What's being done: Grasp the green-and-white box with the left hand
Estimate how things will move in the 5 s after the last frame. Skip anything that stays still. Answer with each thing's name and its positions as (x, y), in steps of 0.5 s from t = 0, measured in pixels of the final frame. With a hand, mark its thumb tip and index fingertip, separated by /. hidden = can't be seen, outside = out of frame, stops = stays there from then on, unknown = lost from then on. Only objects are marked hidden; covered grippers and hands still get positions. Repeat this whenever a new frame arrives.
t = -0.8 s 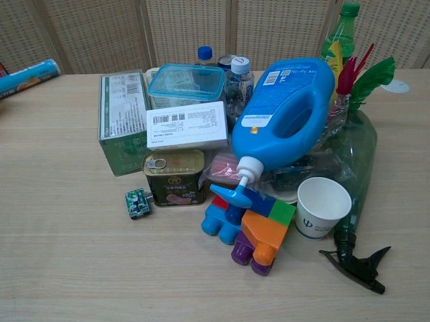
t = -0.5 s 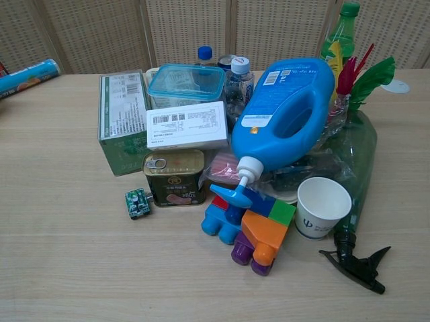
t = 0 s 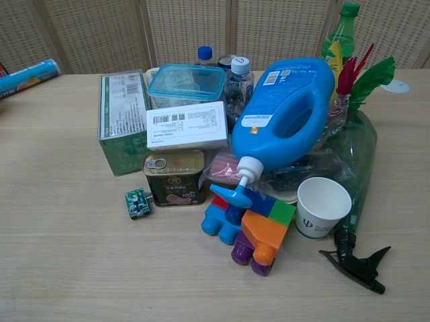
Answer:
green-and-white box: (125, 122) (125, 122) (125, 122) (132, 119) (122, 126) (103, 134) (89, 141) (89, 141) (88, 141) stops
five-fingered robot hand: outside (60, 132)/(110, 81) (87, 124)/(136, 80) (107, 123)/(154, 80) (92, 135)/(151, 101) (58, 125)/(131, 97) (44, 121)/(127, 97) (48, 139)/(128, 118) (41, 146)/(121, 124) (42, 157)/(125, 136) (48, 159)/(127, 142)

